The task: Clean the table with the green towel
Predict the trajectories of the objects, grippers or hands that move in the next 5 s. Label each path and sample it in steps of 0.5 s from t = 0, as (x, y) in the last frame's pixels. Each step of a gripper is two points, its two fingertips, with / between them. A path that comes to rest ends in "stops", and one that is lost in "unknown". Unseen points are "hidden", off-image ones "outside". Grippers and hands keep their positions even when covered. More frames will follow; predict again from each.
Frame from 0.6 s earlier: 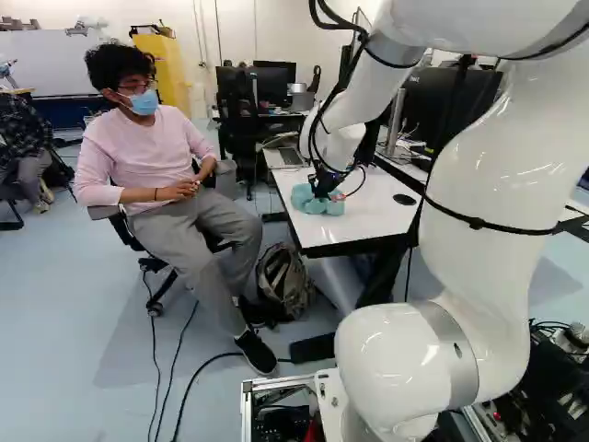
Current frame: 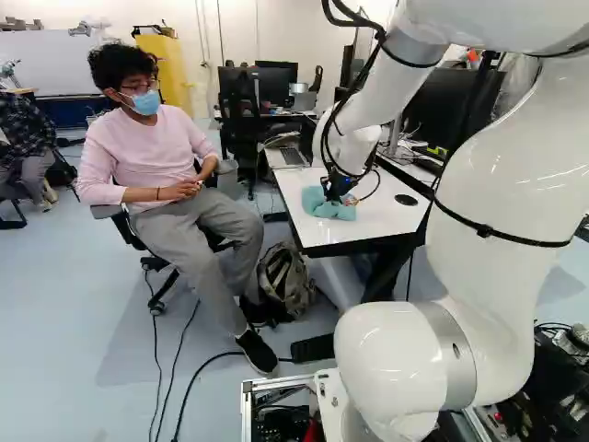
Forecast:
green towel: (328, 203) (334, 202) (341, 201) (346, 200) (347, 203) (345, 205) (343, 206) (344, 207) (349, 206) (363, 203) (377, 203)
robot's right gripper: (327, 202)/(329, 202) (340, 201)/(342, 201) (343, 196)/(345, 197) (344, 193)/(345, 193) (347, 192)/(349, 192) (345, 193)/(347, 193) (345, 192)/(346, 192) (345, 193)/(346, 193) (350, 191)/(351, 191) (364, 190)/(366, 190) (379, 190)/(381, 190)

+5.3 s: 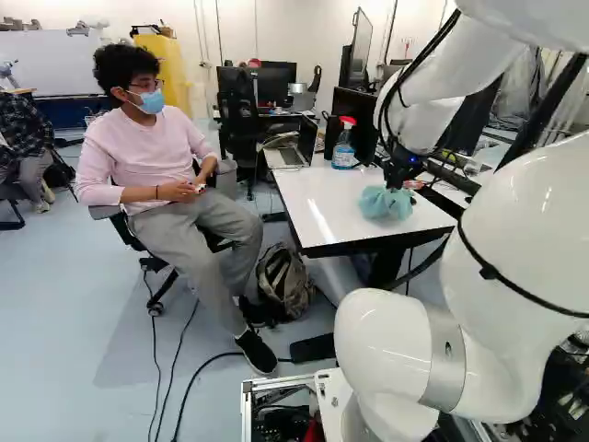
green towel: (386, 203) (397, 200) (409, 198) (420, 200) (421, 210) stops
robot's right gripper: (387, 189)/(389, 190) (399, 187)/(401, 187) (410, 184)/(412, 185) (422, 185)/(424, 186) (416, 184)/(431, 187) (404, 178)/(447, 187) (401, 178)/(444, 187) (391, 178)/(432, 186) (374, 180)/(414, 186) (352, 183)/(390, 188) (330, 189)/(368, 191)

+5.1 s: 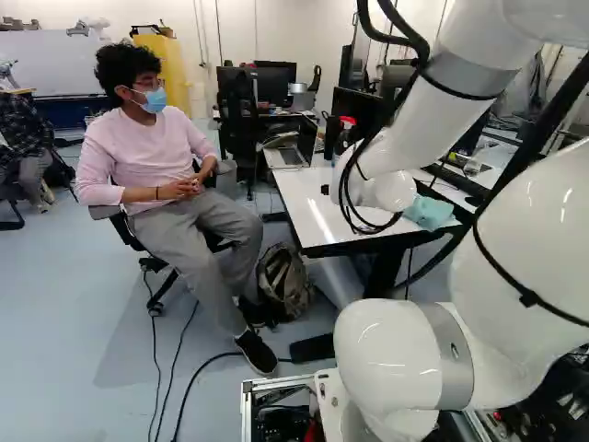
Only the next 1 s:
robot's right gripper: (327, 190)/(365, 192) (313, 195)/(352, 195) (306, 200)/(346, 198)

